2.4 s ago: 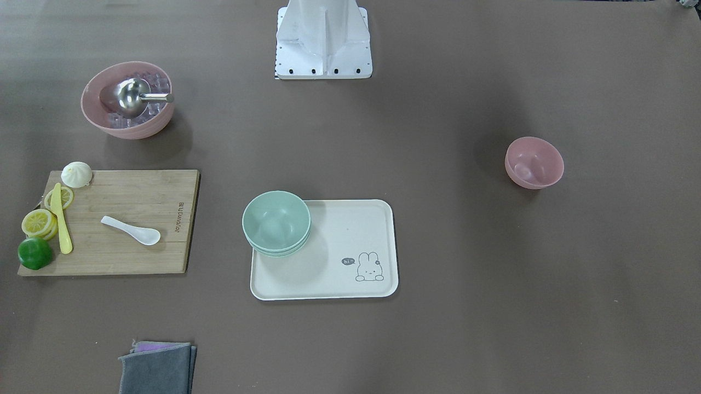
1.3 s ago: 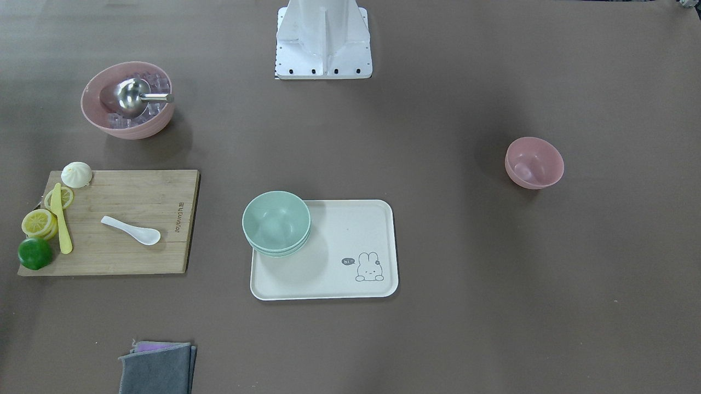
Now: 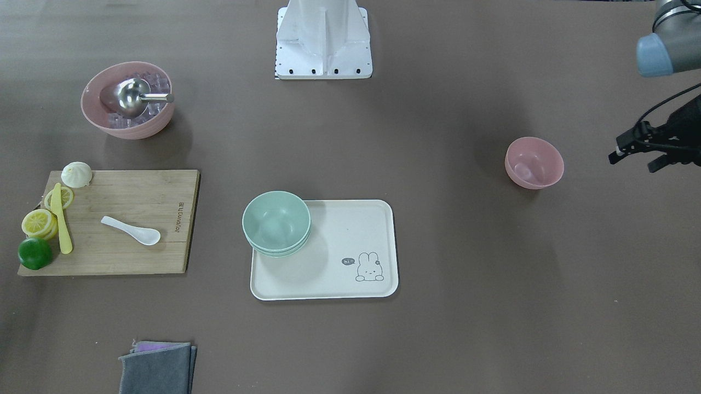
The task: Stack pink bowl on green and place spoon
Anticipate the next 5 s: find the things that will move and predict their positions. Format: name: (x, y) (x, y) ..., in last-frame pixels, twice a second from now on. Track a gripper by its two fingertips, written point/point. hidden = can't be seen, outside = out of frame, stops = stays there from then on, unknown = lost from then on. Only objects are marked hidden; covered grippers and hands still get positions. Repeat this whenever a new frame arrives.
small pink bowl: (535, 163) (535, 163) (535, 163) (532, 164) (517, 167) (502, 171) (431, 178) (355, 191) (291, 203) (284, 206) (278, 209)
robot's left gripper: (648, 169)/(611, 161) (599, 159)/(563, 152) (576, 164)/(547, 157) (562, 165)/(552, 163) (555, 164)/(554, 163) (529, 173)/(528, 173) (461, 180)/(460, 180) (362, 173)/(360, 173) (328, 198)/(326, 198) (318, 201)/(317, 201) (314, 202)/(313, 202)
robot's right gripper: outside (34, 166)/outside (37, 166)/outside stops

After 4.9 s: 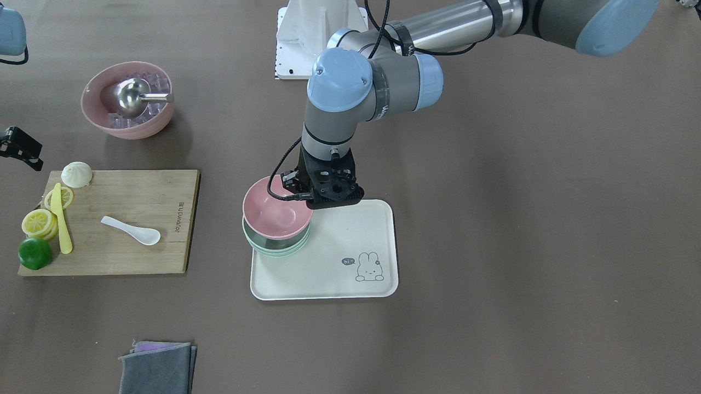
robot's left gripper: (314, 200)/(313, 200) (314, 210)/(312, 210) (312, 208)/(310, 208) (312, 207)/(310, 207) (313, 210)/(311, 210) (314, 211)/(311, 211) (329, 212)/(305, 212) (427, 209)/(385, 204) (598, 216)/(554, 202) outside/(697, 201) outside
robot's right gripper: (40, 168)/outside (40, 168)/outside (40, 168)/outside (39, 168)/outside (40, 168)/outside (40, 169)/outside (41, 169)/outside (63, 172)/(14, 176) (88, 186)/(36, 196) (103, 203)/(56, 226) (125, 228)/(87, 257)

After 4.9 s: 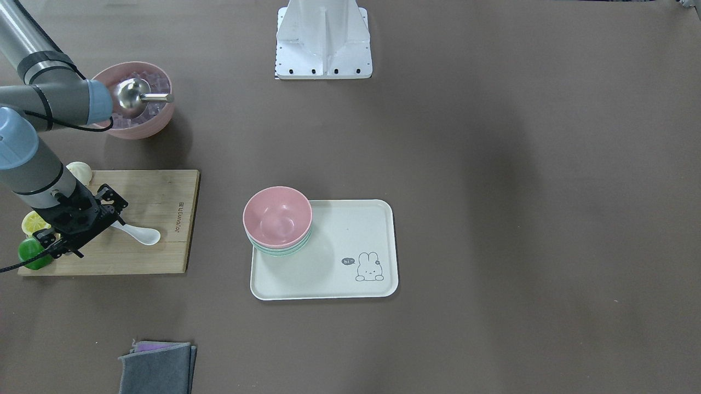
white soup spoon: (134, 231) (134, 231) (134, 231) (134, 231) (133, 235) (133, 238) (165, 223) (212, 198) (270, 207) (279, 211) (283, 214)
robot's right gripper: (120, 224)/(81, 253) (131, 224)/(103, 249) (129, 221)/(104, 245) (130, 223)/(110, 242) (128, 225)/(114, 239) (124, 231)/(122, 233) (134, 214)/(131, 216) (207, 181)/(204, 182) (274, 188)/(270, 188) (285, 196)/(282, 196) (283, 198)/(280, 198)

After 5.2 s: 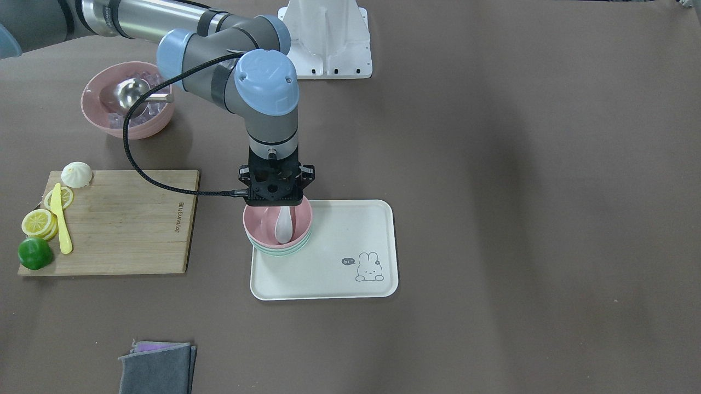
robot's right gripper: (283, 200)/(277, 200) (291, 206)/(250, 208) (243, 229)/(197, 232) (162, 250)/(112, 252) (38, 250)/outside outside outside outside outside outside outside

